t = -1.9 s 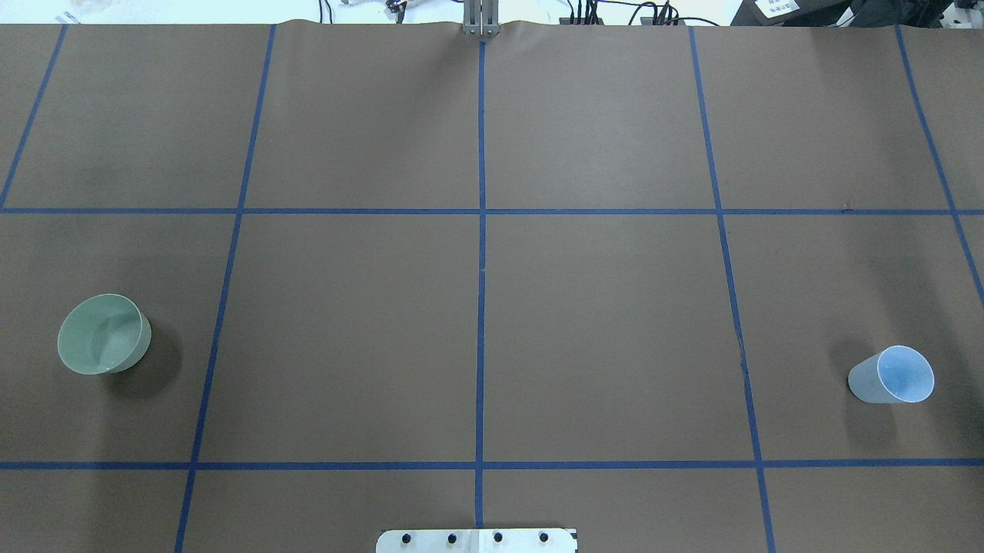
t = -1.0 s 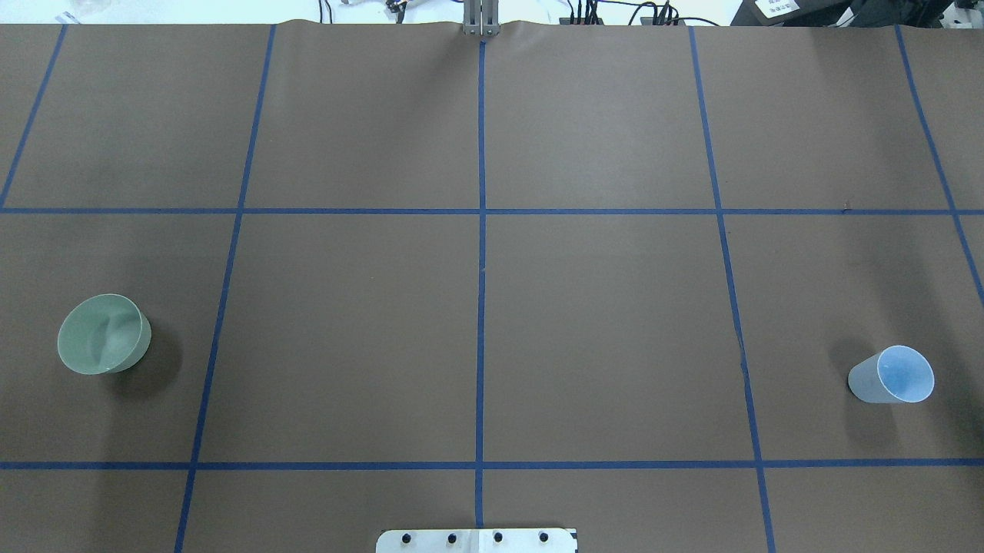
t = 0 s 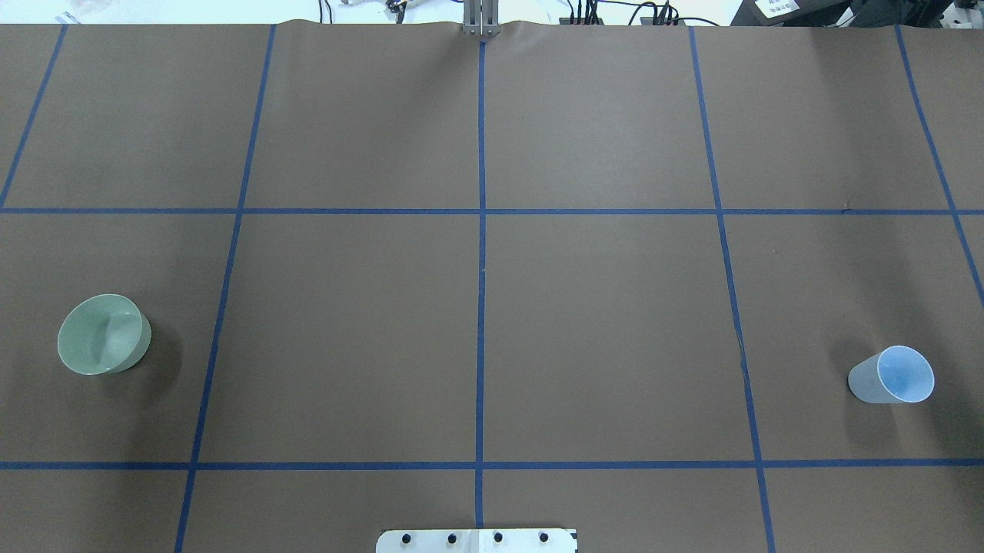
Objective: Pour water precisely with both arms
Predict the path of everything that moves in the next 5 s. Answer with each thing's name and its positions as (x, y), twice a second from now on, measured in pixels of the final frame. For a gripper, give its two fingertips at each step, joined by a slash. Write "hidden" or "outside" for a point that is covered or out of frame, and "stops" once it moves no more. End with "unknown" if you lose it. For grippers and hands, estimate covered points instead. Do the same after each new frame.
robot's left gripper: outside outside outside outside outside outside/(49, 285) (30, 293)/(77, 295) (61, 307)/(100, 311) (68, 313)/(101, 316) (72, 313)/(100, 317) (85, 312)/(97, 314)

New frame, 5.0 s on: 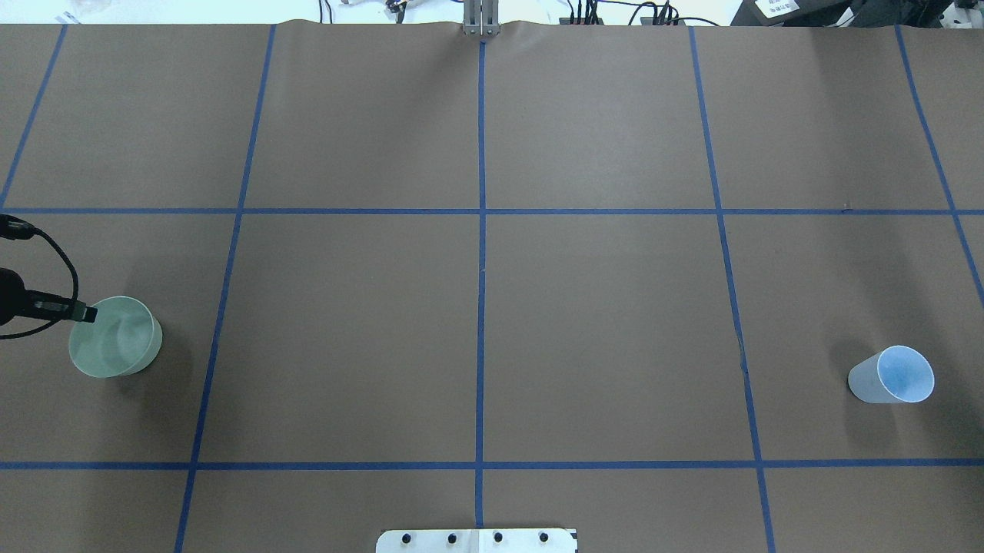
light green bowl: (115, 336) (157, 308) (199, 279) (319, 228) (431, 229) (465, 260) (471, 268) (473, 273) stops
robot's left gripper: (84, 312)/(97, 314) (108, 304)/(109, 304) (160, 268)/(161, 268) (276, 217)/(277, 217) (394, 225)/(395, 225) (429, 256)/(429, 256) (436, 270)/(440, 270) (411, 251)/(445, 249) (245, 213)/(307, 223) outside/(45, 204) outside
robot's right gripper: outside outside outside outside outside outside outside outside outside outside (936, 204)/outside

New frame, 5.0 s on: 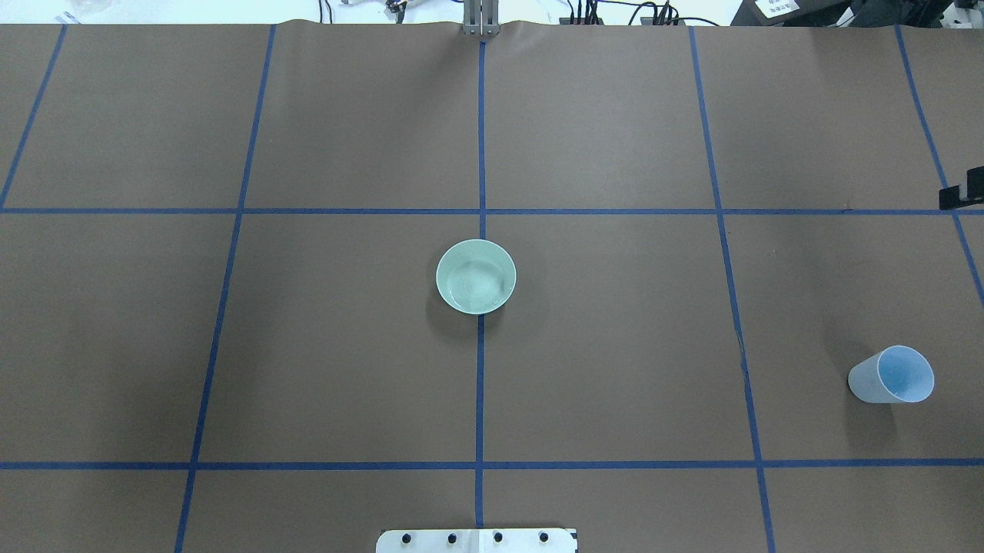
light blue cup: (892, 376) (892, 376) (892, 376) (892, 376) (892, 376) (892, 376) (892, 376) (892, 376) (888, 367) (861, 332) (777, 270)
robot's right gripper: (938, 203)/outside (886, 245)/(957, 260) (854, 287)/(929, 297) (848, 313)/(922, 309) (837, 333)/(899, 318) (858, 371)/(915, 355) (846, 391)/(900, 370) (858, 389)/(890, 377) (873, 378)/(874, 378) (850, 346)/(852, 346) (757, 277)/(759, 276)

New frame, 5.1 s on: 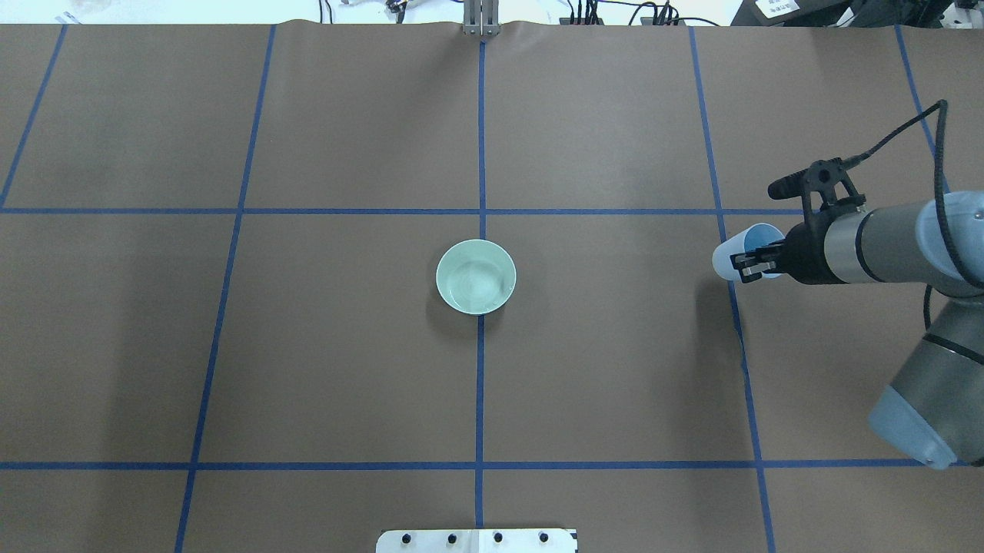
light blue cup: (752, 253) (678, 231) (612, 214) (546, 206) (485, 218) (446, 235) (425, 245) (421, 250) (422, 252) (417, 251) (413, 240)
robot's right gripper: (733, 263)/(735, 262) (659, 238)/(660, 238) (591, 223)/(592, 223) (523, 207)/(525, 206) (457, 227)/(459, 227) (419, 239)/(421, 238) (405, 240)/(406, 240) (411, 243)/(412, 243) (412, 245)/(413, 245) (411, 243)/(412, 243) (407, 229)/(408, 230)

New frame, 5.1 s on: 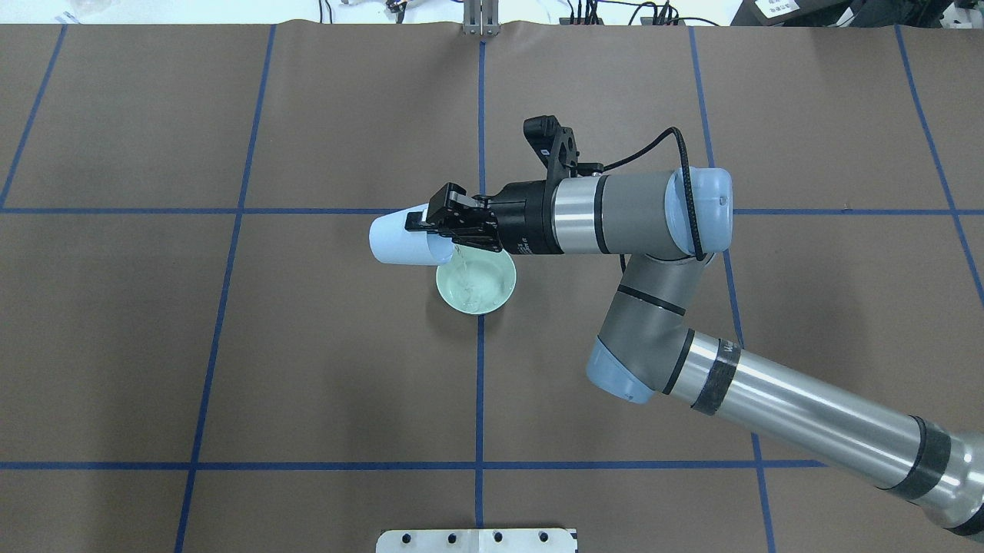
light blue cup: (412, 237) (422, 224) (425, 223) (430, 223) (453, 230) (505, 226) (566, 218) (644, 218) (741, 229) (805, 250) (845, 258)
robot's right gripper: (407, 223)/(408, 224) (417, 208)/(418, 209) (422, 209)/(423, 210) (424, 209)/(425, 210) (447, 218)/(448, 219) (458, 213)/(459, 213) (516, 208)/(517, 209) (625, 200)/(627, 200) (714, 225)/(716, 225) (779, 252)/(780, 251) (822, 258)/(823, 257)

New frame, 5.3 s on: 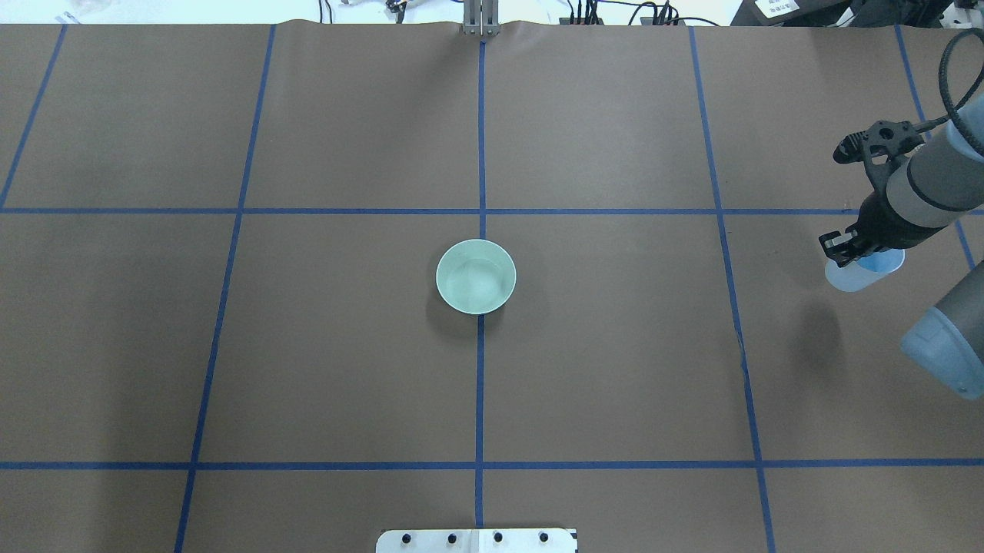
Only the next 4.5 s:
robot's left gripper: outside outside outside outside outside outside outside outside (8, 134)/(62, 139) (200, 187)/(256, 180)
robot's right gripper: (837, 262)/(839, 262) (843, 263)/(845, 263) (851, 270)/(853, 270) (843, 269)/(852, 267) (807, 244)/(858, 231) (851, 187)/(911, 174) (963, 150)/outside outside outside outside

